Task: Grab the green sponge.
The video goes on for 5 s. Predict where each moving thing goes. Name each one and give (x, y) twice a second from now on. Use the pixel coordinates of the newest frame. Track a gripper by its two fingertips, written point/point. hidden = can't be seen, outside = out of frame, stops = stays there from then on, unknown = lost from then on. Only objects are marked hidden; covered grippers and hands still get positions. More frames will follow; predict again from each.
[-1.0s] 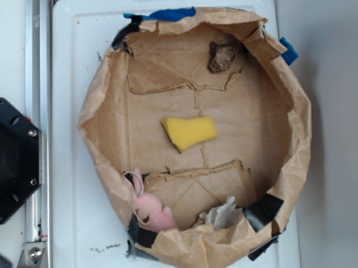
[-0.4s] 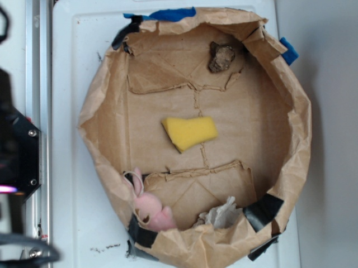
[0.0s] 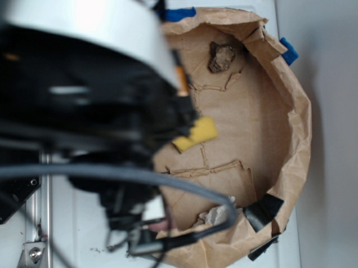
yellow and green sponge: (189, 133) (189, 133) (189, 133) (189, 133) (189, 133) hidden hidden hidden hidden (186, 146) (190, 144)
robot's right gripper: (130, 114)/(139, 202) (196, 115)/(200, 178) (196, 115)/(200, 178) (202, 117)/(209, 173) (188, 124)/(197, 174) (175, 136)/(183, 184) (168, 148)/(173, 175) (163, 161)/(166, 176) (169, 164)/(173, 178) (173, 150)/(181, 183) (179, 134)/(193, 182)

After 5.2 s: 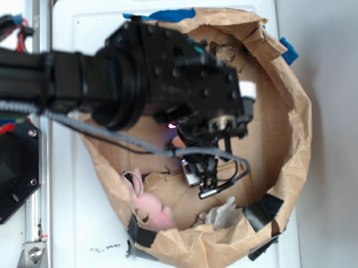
yellow and green sponge: (192, 143) (192, 143) (192, 143) (192, 145) (190, 143) (190, 141) (192, 142) (193, 143) (196, 145) (200, 147) (201, 142)
robot's right gripper: (179, 131)/(195, 178) (179, 130)/(200, 177) (181, 129)/(207, 171) (182, 132)/(208, 173) (178, 135)/(204, 178) (183, 131)/(211, 175) (188, 133)/(218, 175) (190, 138)/(218, 178) (192, 139)/(218, 178) (199, 148)/(216, 175) (198, 147)/(211, 176)

